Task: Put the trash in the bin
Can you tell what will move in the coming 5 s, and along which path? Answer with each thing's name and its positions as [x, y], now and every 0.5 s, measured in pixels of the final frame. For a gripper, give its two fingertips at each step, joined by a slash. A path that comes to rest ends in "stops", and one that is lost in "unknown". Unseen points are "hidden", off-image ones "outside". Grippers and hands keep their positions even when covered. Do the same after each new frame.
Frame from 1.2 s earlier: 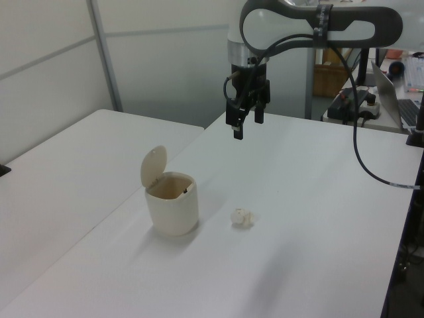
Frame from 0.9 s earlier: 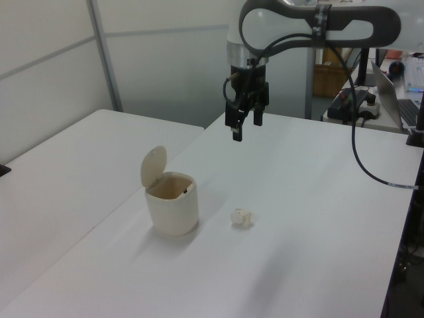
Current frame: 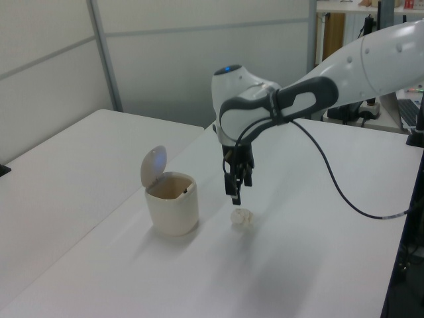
crumpled white paper ball: [242, 218] [242, 218] [239, 213] [209, 179] [183, 179] hidden hidden hidden hidden hidden hidden
gripper: [248, 188]/[238, 205] [246, 207]/[237, 225] [240, 210]/[236, 219] [217, 171]/[212, 179] [179, 168]/[173, 177] [191, 171]/[175, 188] [225, 150]/[208, 167] [248, 131]/[229, 148] [255, 126]/[236, 142] [250, 121]/[230, 137] [250, 121]/[230, 137]

